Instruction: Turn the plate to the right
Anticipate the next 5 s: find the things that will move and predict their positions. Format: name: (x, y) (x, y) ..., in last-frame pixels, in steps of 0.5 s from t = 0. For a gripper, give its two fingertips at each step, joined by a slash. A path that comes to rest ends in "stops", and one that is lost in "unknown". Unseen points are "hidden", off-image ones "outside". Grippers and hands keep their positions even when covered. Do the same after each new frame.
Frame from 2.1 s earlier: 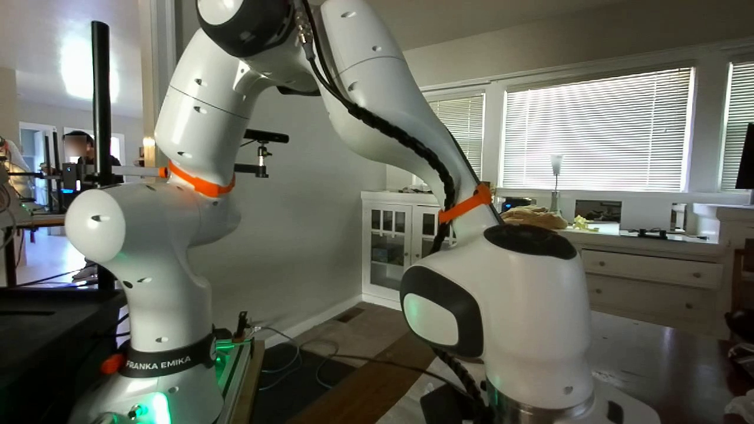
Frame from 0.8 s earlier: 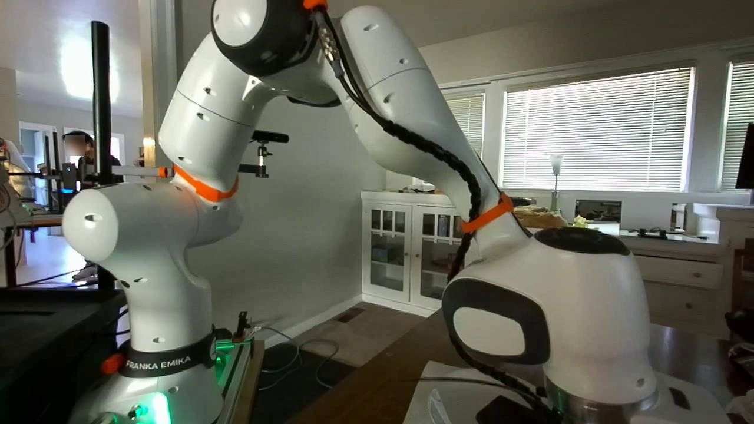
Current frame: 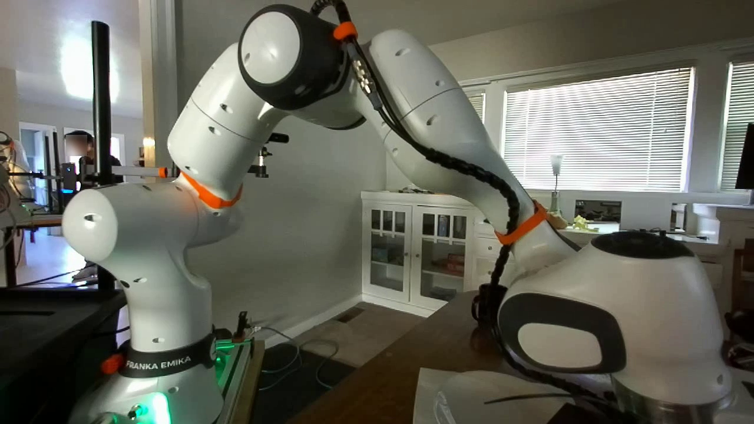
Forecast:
gripper: outside outside outside (517, 357)/(517, 357) (497, 343)/(497, 343) (468, 332)/(468, 332) (438, 340)/(438, 339) (431, 354)/(430, 354) (424, 369)/(424, 369) (428, 370)/(427, 370) (437, 376)/(436, 376)

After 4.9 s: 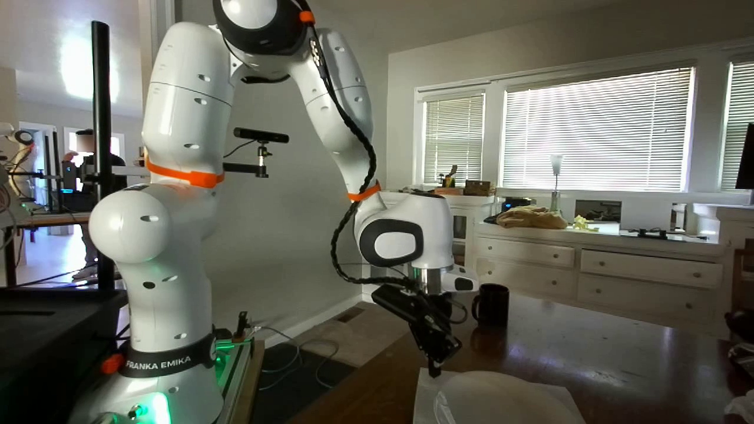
white plate: (504, 412) (504, 412) (504, 412) (503, 412) (496, 412) (492, 414) (489, 418) (482, 422) (471, 423) hidden hidden
white paper towel: (500, 415) (500, 415) (500, 415) (497, 415) (488, 415) (484, 413) (481, 415) (475, 418) (464, 422) (452, 422) (441, 422)
gripper: (435, 374)/(434, 374) (436, 380)/(436, 380) (436, 380)/(436, 380) (432, 385)/(431, 385) (415, 394)/(415, 393) (413, 403)/(413, 403) (413, 412)/(412, 412) outside outside outside outside

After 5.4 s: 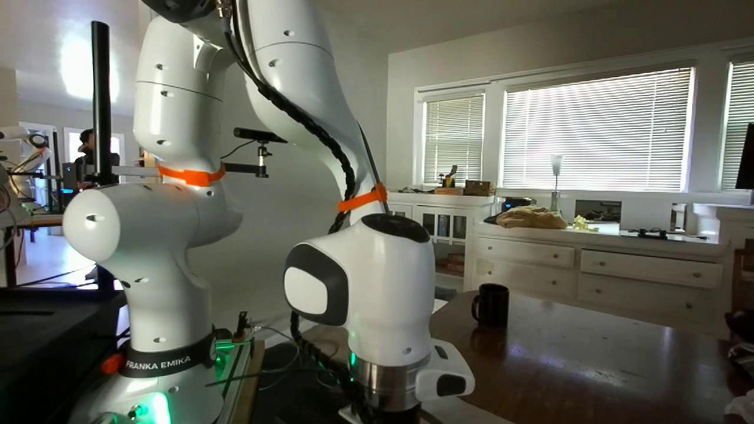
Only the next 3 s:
gripper: outside outside outside outside outside/(317, 421) (360, 370)/(332, 328) (389, 325)/(372, 296)

